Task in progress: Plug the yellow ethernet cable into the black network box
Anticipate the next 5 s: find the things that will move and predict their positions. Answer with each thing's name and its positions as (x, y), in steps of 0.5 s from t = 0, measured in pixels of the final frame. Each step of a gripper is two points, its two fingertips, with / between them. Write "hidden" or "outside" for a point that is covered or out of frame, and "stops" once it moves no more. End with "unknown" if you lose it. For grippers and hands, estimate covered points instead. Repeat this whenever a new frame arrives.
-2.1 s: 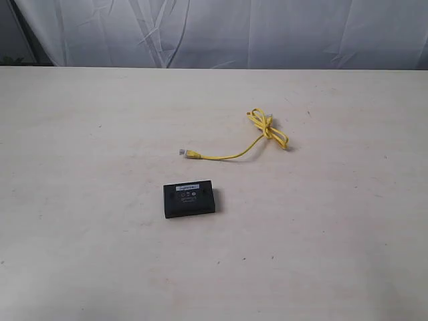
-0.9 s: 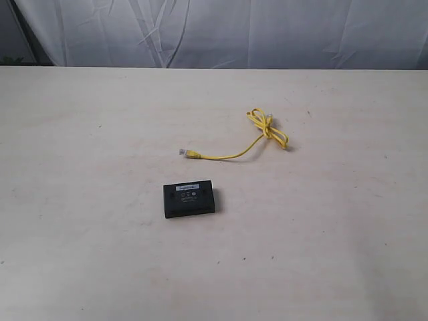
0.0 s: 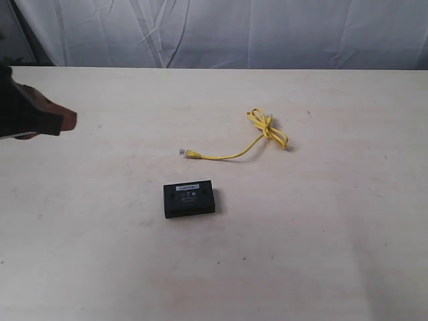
yellow ethernet cable: (249, 138) (249, 138) (249, 138) (249, 138) (249, 138) (249, 138) (249, 138) (249, 138) (249, 138) (248, 137) (269, 139)
robot's left gripper: (71, 121)/(71, 121) (144, 151)/(144, 151) (171, 166)/(171, 166) (179, 177)/(179, 177) (178, 192)/(178, 192) (174, 197)/(174, 197) (177, 195)/(177, 195) stops
robot's right gripper: outside outside outside outside (400, 181)/(400, 181) (328, 124)/(328, 124) (266, 103)/(266, 103) (234, 144)/(236, 128) (212, 157)/(215, 137) (203, 161)/(207, 141) (203, 156)/(203, 155)

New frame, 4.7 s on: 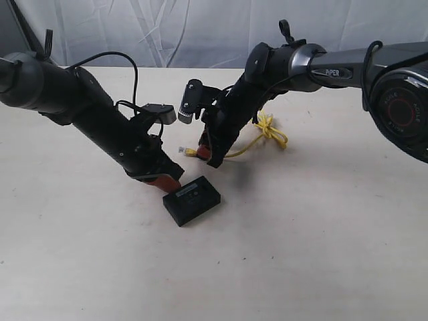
yellow ethernet cable: (248, 137) (283, 140) (312, 149) (320, 183) (328, 217) (329, 224) (328, 225) (328, 226) (327, 225) (329, 223) (330, 222)
robot's right gripper: (200, 159)/(202, 147) (225, 154)/(226, 153) (268, 163)/(268, 163) (282, 224)/(282, 223) (259, 225)/(260, 224) (250, 239)/(267, 214) (240, 238)/(254, 213) (241, 240)/(251, 221) (241, 253)/(254, 225) (256, 250)/(263, 227) (255, 235)/(257, 230)

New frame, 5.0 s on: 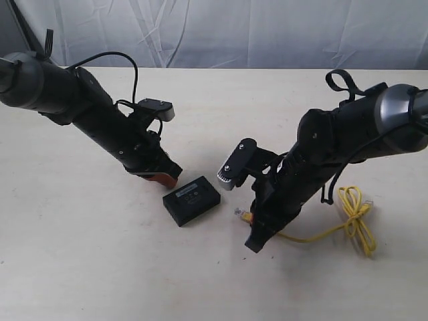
black network box: (192, 201) (192, 201) (192, 201) (192, 201) (192, 201) (191, 200) (188, 200) (186, 198) (185, 197) (185, 194) (189, 190)
yellow ethernet cable: (330, 222) (317, 235) (306, 245) (303, 245) (301, 245) (298, 245) (292, 244) (289, 243) (286, 242) (287, 239) (293, 236)
robot's left gripper: (176, 186)/(176, 186) (175, 181)/(176, 181) (181, 175)/(181, 175) (182, 180)/(182, 180) (188, 187)/(188, 187) (188, 189)/(188, 189) (188, 189)/(188, 189) (188, 189)/(188, 189) (187, 190)/(187, 190) (185, 187)/(185, 187) (187, 185)/(187, 185)
robot's right gripper: (255, 235)/(257, 230) (233, 240)/(237, 235) (222, 232)/(227, 229) (220, 236)/(225, 233) (216, 233)/(221, 230) (213, 231)/(217, 228) (207, 228)/(211, 225) (207, 229)/(212, 226) (204, 225)/(209, 221) (205, 216)/(209, 212) (214, 217)/(218, 213)

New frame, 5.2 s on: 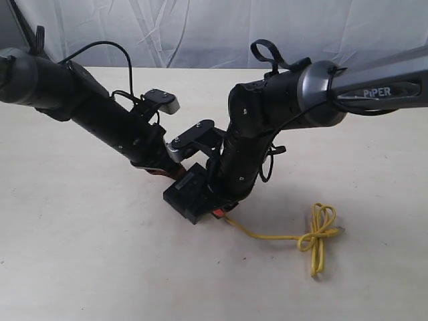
robot's left gripper: (187, 180)/(187, 180) (186, 181)/(186, 181) (184, 185)/(184, 185) (185, 186)/(185, 186) (184, 182)/(184, 182) (180, 174)/(188, 180) (152, 151)/(153, 152) (76, 95)/(76, 95) (10, 48)/(10, 48) outside outside
robot's right gripper: (213, 213)/(217, 209) (210, 210)/(214, 206) (208, 208)/(212, 205) (211, 212)/(215, 208) (206, 206)/(217, 194) (209, 210)/(228, 187) (259, 167)/(259, 167) (370, 136)/(371, 136) outside outside outside

